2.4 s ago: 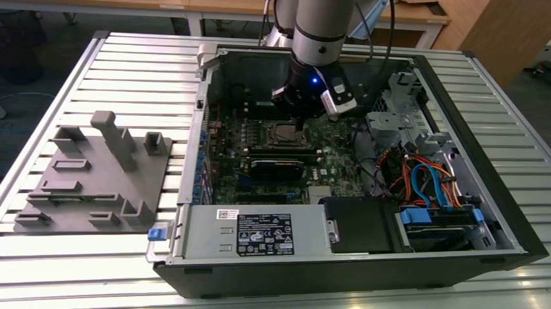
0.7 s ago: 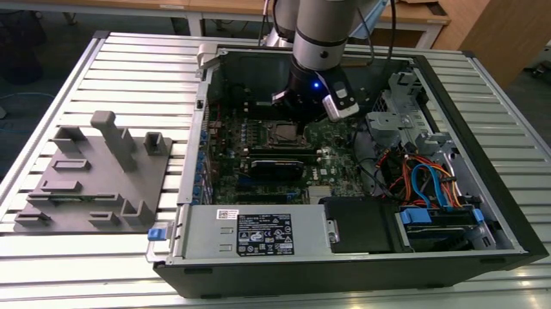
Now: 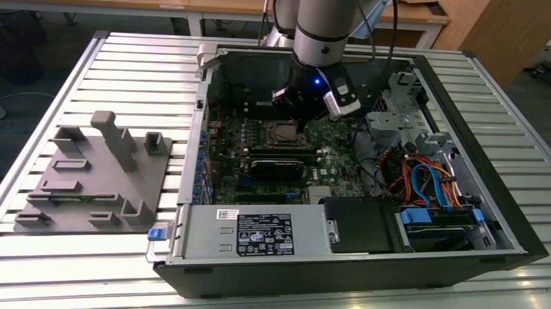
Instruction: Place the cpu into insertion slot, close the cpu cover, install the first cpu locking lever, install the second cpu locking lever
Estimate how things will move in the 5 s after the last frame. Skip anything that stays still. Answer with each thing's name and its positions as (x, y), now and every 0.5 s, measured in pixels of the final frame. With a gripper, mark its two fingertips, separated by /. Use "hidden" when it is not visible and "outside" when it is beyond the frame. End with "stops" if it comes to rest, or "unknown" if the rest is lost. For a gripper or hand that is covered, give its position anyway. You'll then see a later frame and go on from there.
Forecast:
metal cpu locking lever: (304, 135) (304, 135) (304, 135) (304, 135) (303, 135) (302, 136) (300, 136) (297, 136) (295, 137) stops
gripper: (300, 137)/(300, 137) (300, 137)/(300, 137) (300, 141)/(300, 141) (300, 141)/(300, 141) (300, 144)/(300, 144) (300, 146)/(299, 146) (297, 147)/(297, 147) (294, 148)/(294, 148) (289, 148)/(289, 148) (284, 148)/(284, 148) (282, 149)/(282, 149)

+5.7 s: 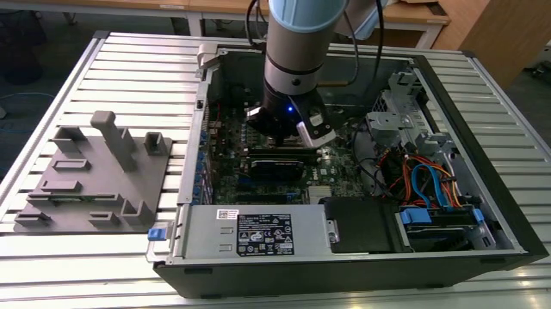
gripper: (280, 150)/(280, 150) (275, 150)/(275, 150) (274, 151)/(273, 151) (273, 152)/(273, 152) (271, 154)/(271, 154) stops

